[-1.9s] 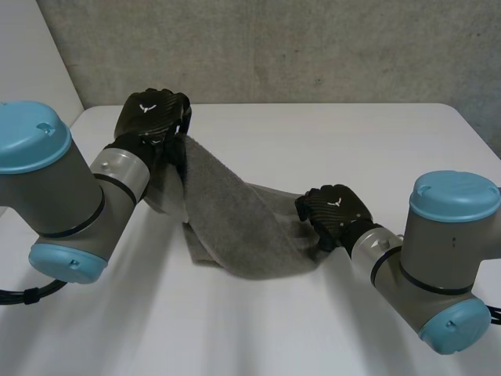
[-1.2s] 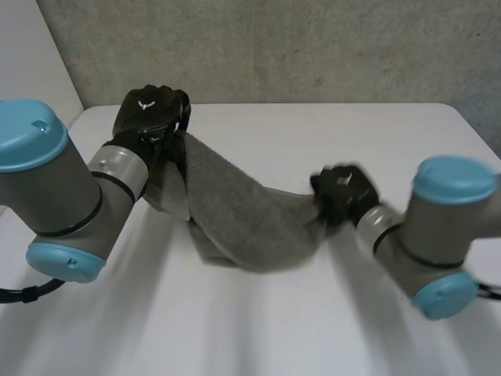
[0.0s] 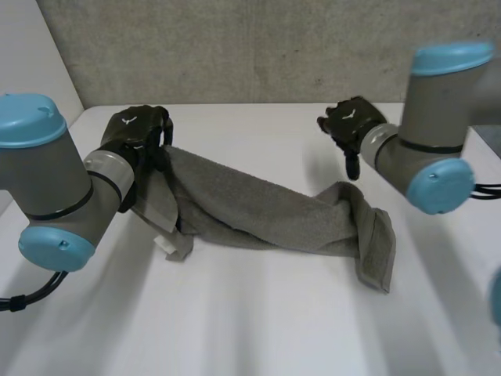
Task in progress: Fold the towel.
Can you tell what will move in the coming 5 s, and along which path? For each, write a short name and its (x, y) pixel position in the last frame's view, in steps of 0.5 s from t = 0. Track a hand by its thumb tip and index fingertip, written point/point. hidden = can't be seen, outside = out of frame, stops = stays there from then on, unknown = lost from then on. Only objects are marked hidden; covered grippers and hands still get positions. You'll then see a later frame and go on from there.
gray towel: (261, 215) (257, 215) (258, 212) (258, 209) (262, 209) (265, 209) (265, 209) (261, 209) (285, 193) (272, 156) (248, 161)
left black-gloved robot hand: (164, 166)/(168, 146) (155, 167)/(159, 147) (156, 171)/(160, 152) (157, 175)/(161, 156) (157, 175)/(161, 156) (157, 175)/(161, 156) (157, 175)/(161, 156) (157, 174)/(161, 154) (140, 156)/(147, 135) (134, 93)/(141, 70) (139, 126)/(147, 104)
right black-gloved robot hand: (353, 177)/(322, 125) (393, 277)/(349, 204) (382, 273)/(347, 213) (370, 270)/(344, 222) (398, 251)/(376, 211) (411, 264)/(383, 219) (402, 255)/(377, 215) (407, 237)/(385, 206) (444, 179)/(419, 149) (409, 93)/(386, 60) (382, 143)/(356, 114)

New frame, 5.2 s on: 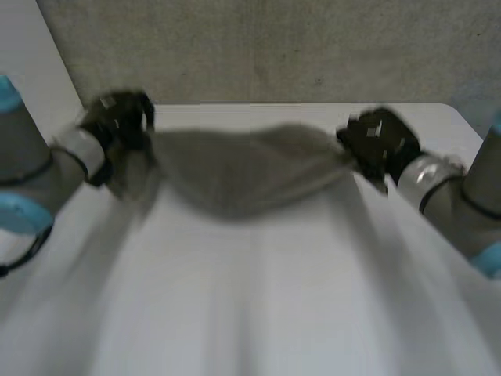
gray towel: (239, 168) (250, 204) (253, 200) (246, 196) (249, 198) (251, 198) (252, 196) (252, 193) (256, 187) (273, 200) (291, 213)
left black-gloved robot hand: (142, 150)/(150, 129) (142, 217)/(155, 198) (145, 210)/(155, 183) (126, 205)/(141, 144) (112, 250)/(139, 199) (103, 264)/(136, 219) (110, 245)/(140, 207) (115, 226)/(141, 193) (110, 201)/(134, 168) (110, 184)/(128, 162) (110, 168)/(123, 156)
right black-gloved robot hand: (374, 178)/(347, 150) (394, 221)/(366, 187) (390, 229)/(366, 200) (390, 227)/(366, 197) (390, 231)/(365, 201) (389, 235)/(365, 204) (389, 237)/(365, 207) (391, 235)/(366, 204) (403, 212)/(377, 180) (412, 186)/(386, 160) (420, 160)/(396, 139)

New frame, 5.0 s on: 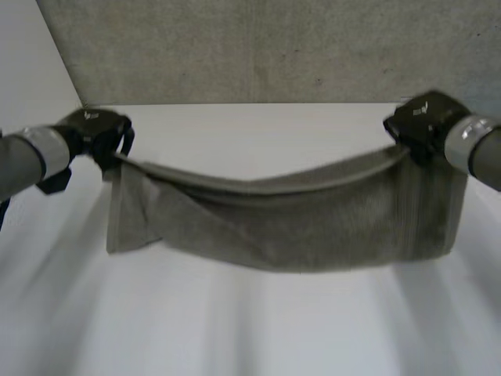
gray towel: (291, 213) (274, 23) (258, 186) (258, 186) (266, 186) (294, 181) (265, 135) (234, 42) (258, 167) (277, 182) (275, 196)
left black-gloved robot hand: (110, 168)/(123, 156) (77, 17)/(88, 0) (127, 209)/(141, 185) (128, 213)/(143, 188) (122, 193)/(138, 168) (101, 121)/(115, 97) (118, 83)/(128, 63) (103, 54)/(114, 37) (123, 192)/(137, 167) (90, 177)/(111, 151) (129, 178)/(145, 152)
right black-gloved robot hand: (420, 160)/(396, 139) (462, 21)/(452, 0) (381, 219)/(359, 188) (394, 204)/(371, 170) (415, 180)/(391, 147) (455, 117)/(426, 91) (403, 93)/(387, 69) (399, 85)/(377, 53) (388, 197)/(365, 169) (444, 187)/(417, 157) (405, 188)/(382, 162)

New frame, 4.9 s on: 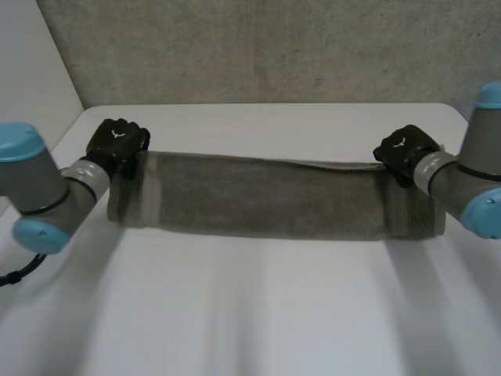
gray towel: (276, 196) (275, 196) (274, 196) (275, 196) (281, 199) (287, 202) (296, 207) (308, 211) (319, 216) (291, 220) (292, 220)
left black-gloved robot hand: (128, 175)/(144, 152) (132, 193)/(150, 151) (135, 210)/(156, 150) (138, 223)/(161, 147) (139, 215)/(161, 138) (140, 207)/(162, 129) (151, 201)/(173, 122) (167, 197)/(190, 116) (184, 193)/(207, 110) (186, 173)/(200, 88) (237, 193)/(257, 110)
right black-gloved robot hand: (405, 184)/(381, 160) (407, 203)/(384, 170) (410, 222)/(386, 181) (398, 236)/(375, 190) (329, 231)/(307, 193) (261, 226)/(239, 196) (268, 222)/(247, 194) (326, 218)/(305, 190) (384, 215)/(362, 186) (249, 252)/(233, 227) (334, 219)/(301, 148)

